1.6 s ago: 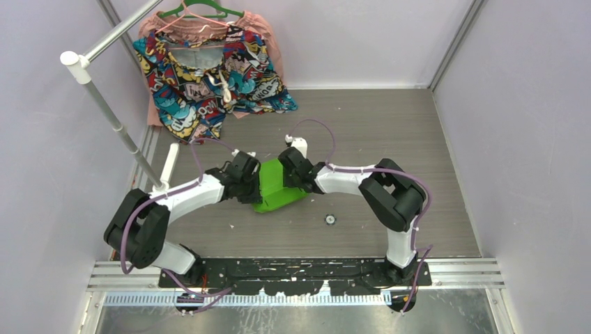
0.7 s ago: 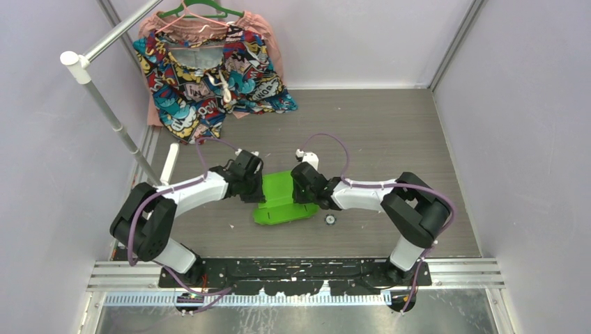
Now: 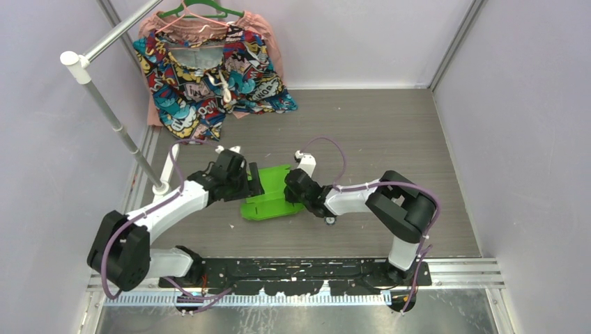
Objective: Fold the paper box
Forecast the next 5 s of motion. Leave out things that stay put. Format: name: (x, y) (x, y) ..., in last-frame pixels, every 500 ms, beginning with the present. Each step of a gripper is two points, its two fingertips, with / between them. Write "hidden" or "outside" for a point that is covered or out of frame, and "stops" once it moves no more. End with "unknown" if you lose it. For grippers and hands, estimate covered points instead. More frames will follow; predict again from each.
robot's left gripper: (242, 195)/(262, 191) (247, 202)/(252, 200) (248, 198)/(252, 196) (249, 193)/(253, 191) (253, 191)/(256, 190) (259, 190)/(262, 188) (264, 188)/(266, 186) (264, 191)/(266, 190) stops
robot's right gripper: (288, 194)/(289, 194) (288, 194)/(289, 194) (289, 193)/(290, 193) (286, 191)/(287, 191) (285, 191)/(286, 191) (285, 190)/(286, 190) (285, 190)/(286, 190) (284, 194)/(286, 194) (312, 206)/(316, 205) (306, 220)/(311, 218) (302, 226)/(311, 223)

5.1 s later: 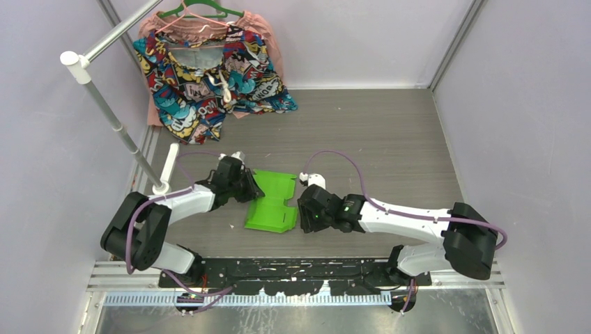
robot's left gripper: (260, 194)/(263, 193) (258, 191)/(263, 189) (250, 193)/(259, 190) (245, 190)/(254, 186) (255, 202)/(257, 201) (254, 206)/(256, 205) (249, 212)/(250, 211) (249, 213)/(250, 213) (249, 213)/(250, 213) (247, 213)/(248, 213) (241, 216)/(241, 216)
robot's right gripper: (302, 225)/(312, 222) (296, 220)/(307, 217) (284, 219)/(295, 214) (276, 226)/(284, 222) (270, 226)/(276, 224) (269, 224)/(275, 223) (279, 223)/(285, 222) stops

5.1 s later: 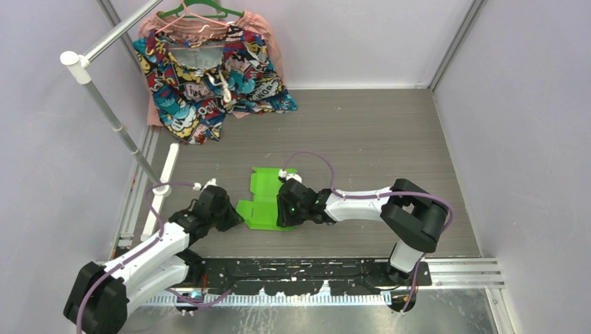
robot's left gripper: (242, 219)/(242, 219) (244, 220)/(245, 220) (245, 216)/(246, 216) (248, 219)/(249, 219) (252, 221)/(253, 221) (259, 222)/(259, 222) (260, 218)/(260, 217) (264, 214)/(265, 214) (266, 213)/(267, 213) (268, 212)/(269, 212) (271, 211)/(272, 211)
robot's right gripper: (279, 224)/(284, 223) (279, 224)/(284, 223) (279, 224)/(284, 223) (276, 224)/(281, 223) (276, 224)/(281, 223) (275, 224)/(280, 223) (281, 223)/(288, 221) (292, 219)/(300, 217) (298, 224)/(306, 222) (300, 218)/(308, 217) (295, 212)/(303, 211)

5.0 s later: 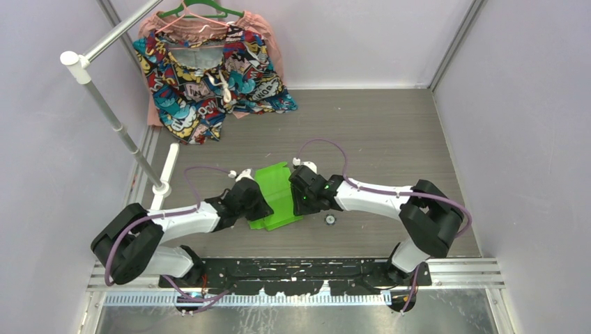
robot's left gripper: (271, 211)/(272, 211) (272, 211)/(273, 210) (274, 209)/(274, 209) (275, 208)/(276, 208) (265, 186)/(278, 184) (243, 197)/(257, 194) (238, 209)/(251, 206) (250, 224)/(251, 224) (258, 232)/(259, 232) (273, 227)/(274, 227) (278, 219)/(279, 218)
robot's right gripper: (295, 212)/(303, 211) (295, 213)/(302, 212) (294, 216)/(300, 214) (291, 217)/(297, 215) (290, 194)/(298, 192) (300, 165)/(311, 163) (301, 172)/(313, 171) (301, 181)/(312, 181) (302, 182)/(308, 183) (300, 188)/(305, 189) (299, 192)/(304, 193)

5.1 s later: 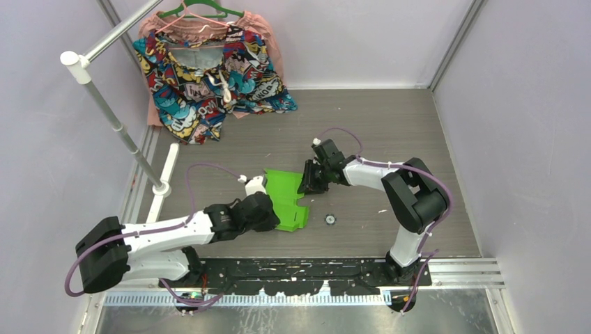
green paper box: (283, 200) (281, 200) (280, 200) (277, 201) (276, 201) (275, 201) (270, 202) (270, 203) (270, 203) (272, 201) (274, 198)
robot's left gripper: (278, 220)/(279, 220) (271, 232)/(272, 232) (268, 238)/(269, 237) (271, 226)/(273, 226) (261, 226)/(272, 225) (260, 232)/(276, 228) (259, 231)/(276, 226) (257, 232)/(275, 225) (256, 237)/(273, 229) (253, 220)/(255, 219) (249, 199)/(250, 199)
robot's right gripper: (299, 192)/(304, 193) (299, 192)/(304, 193) (299, 192)/(304, 193) (297, 194)/(301, 195) (296, 194)/(301, 195) (294, 193)/(299, 195) (287, 193)/(291, 195) (287, 192)/(291, 195) (287, 193)/(291, 195) (293, 195)/(297, 197) (313, 199)/(318, 200)

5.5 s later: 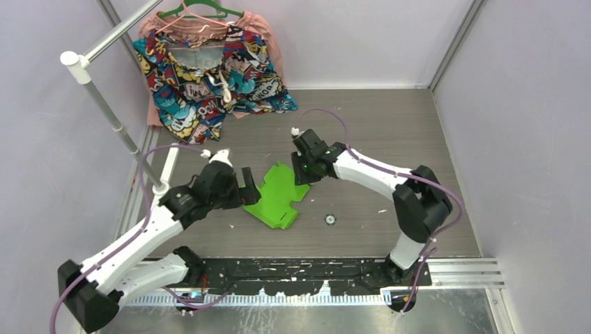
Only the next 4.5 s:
green paper box: (276, 196) (276, 195) (276, 194) (280, 187) (282, 182) (281, 181) stops
robot's left gripper: (233, 199)/(259, 194) (233, 230)/(257, 221) (245, 224)/(266, 211) (256, 199)/(274, 190) (261, 187)/(279, 180) (261, 182)/(279, 177) (264, 178)/(273, 176) (263, 174)/(270, 173) (262, 169)/(262, 168) (258, 168)/(262, 167)
robot's right gripper: (296, 183)/(303, 182) (289, 191)/(293, 189) (291, 188)/(294, 187) (291, 188)/(293, 188) (287, 188)/(290, 188) (283, 188)/(285, 188) (283, 189)/(285, 189) (281, 189)/(283, 190) stops

